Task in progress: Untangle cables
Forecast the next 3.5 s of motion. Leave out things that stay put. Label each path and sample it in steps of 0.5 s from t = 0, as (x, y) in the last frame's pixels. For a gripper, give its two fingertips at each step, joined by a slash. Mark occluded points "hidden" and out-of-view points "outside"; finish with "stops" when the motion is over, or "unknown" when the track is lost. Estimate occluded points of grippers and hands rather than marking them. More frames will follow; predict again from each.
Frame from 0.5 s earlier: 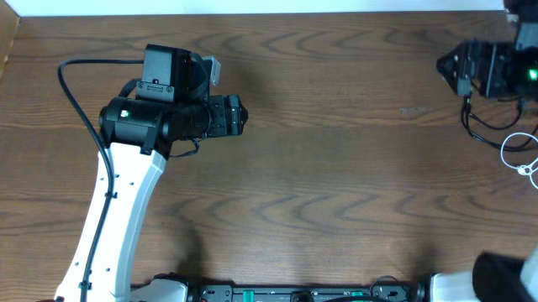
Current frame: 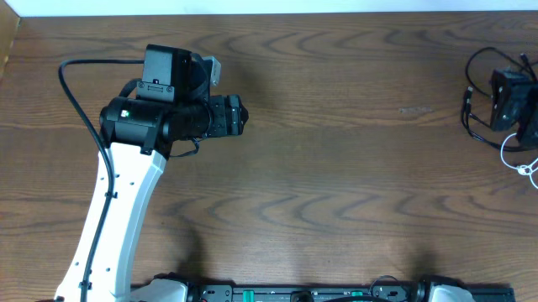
robot's left gripper: (214, 117)/(247, 116) (214, 117)/(247, 115) (213, 117)/(247, 116) (213, 117)/(247, 115) (158, 96)/(202, 104) (152, 158)/(192, 161) (164, 169)/(199, 172) (163, 169)/(199, 172)
robot's right gripper: (494, 70)/outside (420, 147)/(472, 147) (406, 168)/(452, 169) stops

